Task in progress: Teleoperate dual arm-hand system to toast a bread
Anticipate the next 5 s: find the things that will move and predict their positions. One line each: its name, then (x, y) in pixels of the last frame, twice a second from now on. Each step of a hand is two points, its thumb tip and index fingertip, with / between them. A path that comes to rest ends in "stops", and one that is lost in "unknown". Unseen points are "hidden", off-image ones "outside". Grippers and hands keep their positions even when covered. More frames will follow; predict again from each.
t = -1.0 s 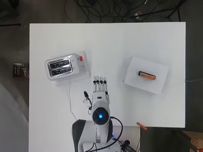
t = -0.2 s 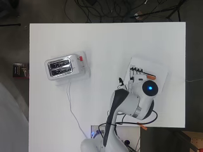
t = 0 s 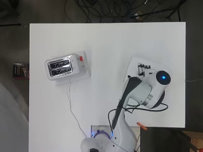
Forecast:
slice of bread: hidden hidden hidden (144, 77) (123, 66) (86, 60) hidden hidden hidden (60, 64) (60, 64)
five-fingered robot hand: (128, 76)/(139, 64) (128, 79)/(141, 62) (143, 80)/(149, 71) (146, 84)/(151, 77) (129, 74)/(130, 65) (92, 66)/(91, 58) (80, 66)/(79, 59) (69, 67)/(67, 59) (60, 68)/(59, 56) (66, 64)/(71, 46) (82, 58)/(90, 42)

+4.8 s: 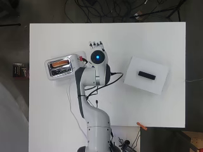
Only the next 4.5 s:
slice of bread: (60, 64) (60, 64) (60, 64) (60, 64) (57, 65) stops
white two-slot toaster: (64, 67) (64, 67) (64, 67) (64, 67) (61, 68) stops
five-fingered robot hand: (82, 59)/(90, 42) (83, 58)/(90, 43) (83, 58)/(91, 43) (83, 57)/(91, 43) (79, 59)/(86, 45) (79, 60)/(84, 46) (79, 60)/(84, 46) (80, 59)/(85, 45) (78, 59)/(85, 43) (72, 58)/(79, 40)

